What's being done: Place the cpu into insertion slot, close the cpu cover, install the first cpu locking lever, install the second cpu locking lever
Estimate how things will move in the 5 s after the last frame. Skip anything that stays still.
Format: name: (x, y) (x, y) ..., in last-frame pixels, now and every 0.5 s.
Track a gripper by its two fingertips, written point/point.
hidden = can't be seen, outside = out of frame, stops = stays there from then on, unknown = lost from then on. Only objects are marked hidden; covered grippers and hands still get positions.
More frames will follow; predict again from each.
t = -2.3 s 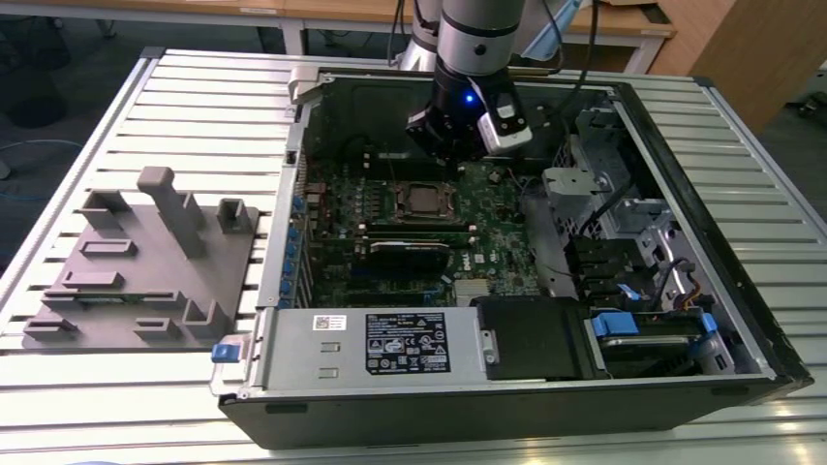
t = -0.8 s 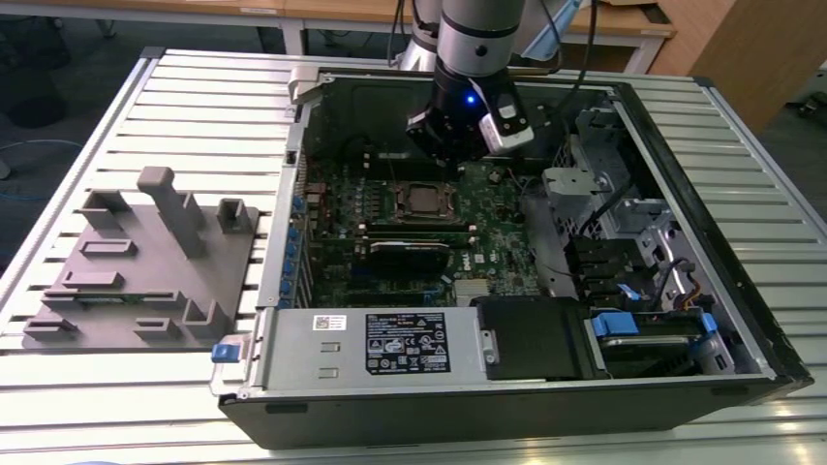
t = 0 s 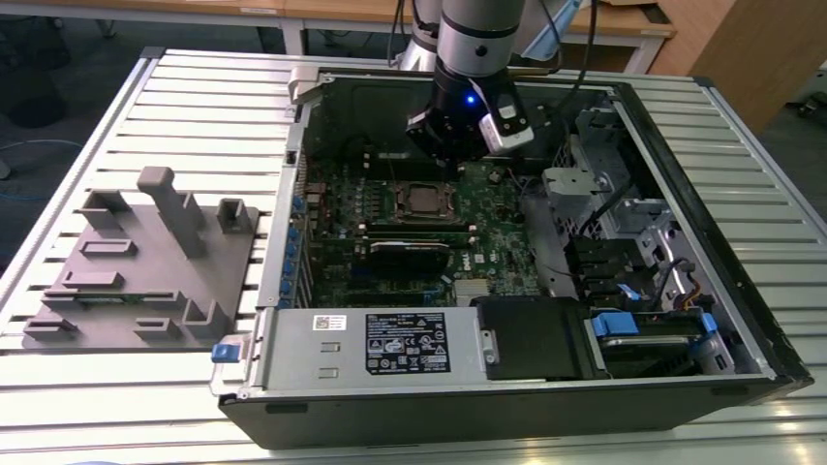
gripper: (448, 179)/(448, 179) (447, 179)/(447, 179) (446, 180)/(445, 180) (446, 181)/(445, 181) (444, 182)/(444, 182) (441, 182)/(441, 182) (439, 183)/(439, 183) (438, 184)/(438, 184) (436, 185)/(436, 185) stops

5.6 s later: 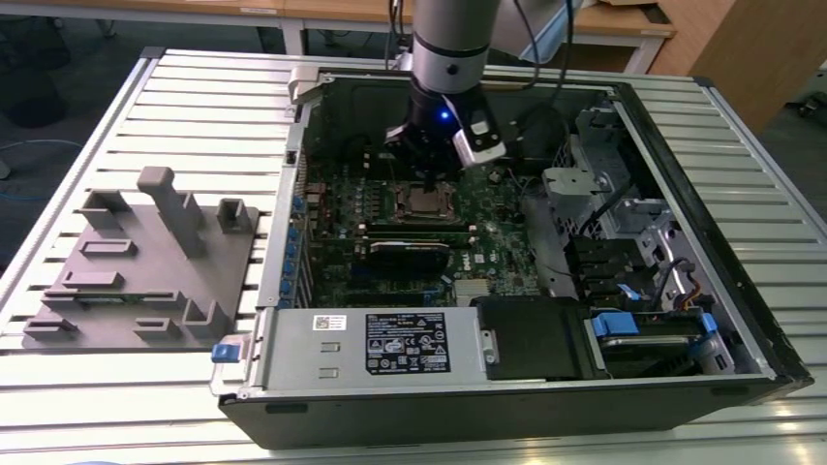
gripper: (428, 190)/(428, 190) (426, 190)/(426, 190) (425, 190)/(425, 190) (424, 190)/(423, 190) (423, 190)/(423, 190) (420, 191)/(419, 191) (415, 191)/(415, 191) (413, 191)/(413, 191) (412, 193)/(412, 193) stops

